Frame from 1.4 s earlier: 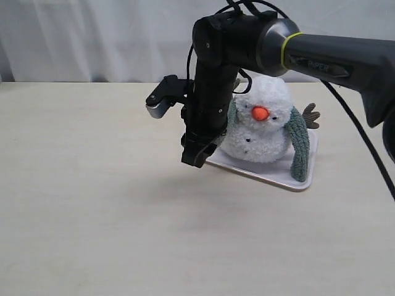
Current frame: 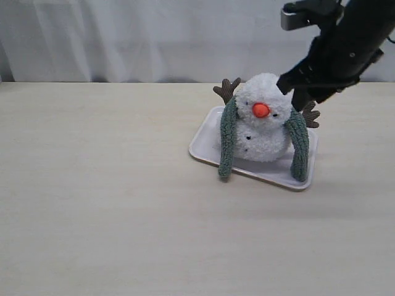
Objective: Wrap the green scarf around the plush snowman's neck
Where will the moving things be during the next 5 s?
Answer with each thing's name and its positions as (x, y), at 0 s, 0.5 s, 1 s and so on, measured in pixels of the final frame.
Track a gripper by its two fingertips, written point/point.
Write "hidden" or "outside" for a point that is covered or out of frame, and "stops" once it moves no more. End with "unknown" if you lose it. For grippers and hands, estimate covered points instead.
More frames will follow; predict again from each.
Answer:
robot's right gripper: (293, 106)/(314, 99) (288, 170)/(315, 159) (298, 168)/(300, 167) (279, 173)/(281, 173) (264, 174)/(266, 174) (258, 178)/(260, 178) (238, 198)/(260, 196) (211, 184)/(229, 181) (204, 144)/(230, 137) (212, 135)/(230, 125) (240, 78)/(258, 63)

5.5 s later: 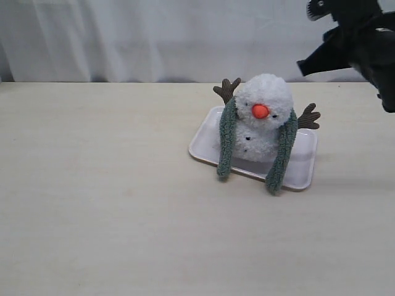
green scarf: (257, 145) (257, 145) (257, 145) (257, 145) (257, 145) (257, 145) (255, 143) (263, 147) (264, 145) stops
robot's right gripper: (337, 36)/(356, 27) (287, 60)/(305, 52) (238, 142)/(257, 133) (220, 159)/(249, 152) (205, 165)/(231, 160) (216, 164)/(241, 162) (229, 172)/(232, 171) (256, 182)/(258, 180) (261, 179)/(264, 176) (256, 194)/(269, 180) (191, 174)/(207, 162)

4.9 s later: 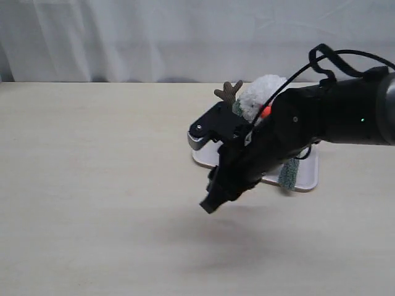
green scarf: (265, 145) (265, 145) (265, 145) (265, 144) (255, 147) (248, 150) stops
white plush snowman: (265, 119) (265, 119) (265, 119) (264, 118) (254, 121) (247, 124) stops
white rectangular tray: (257, 150) (257, 150) (257, 150) (256, 150) (248, 154) (241, 157) stops
robot's right gripper: (212, 194)/(225, 178) (181, 160)/(197, 151) (183, 163)/(199, 155) (189, 163)/(205, 155) (170, 179)/(184, 169) (164, 169)/(179, 158) (190, 105)/(201, 98) (301, 108)/(313, 103) (323, 78)/(337, 75) outside outside

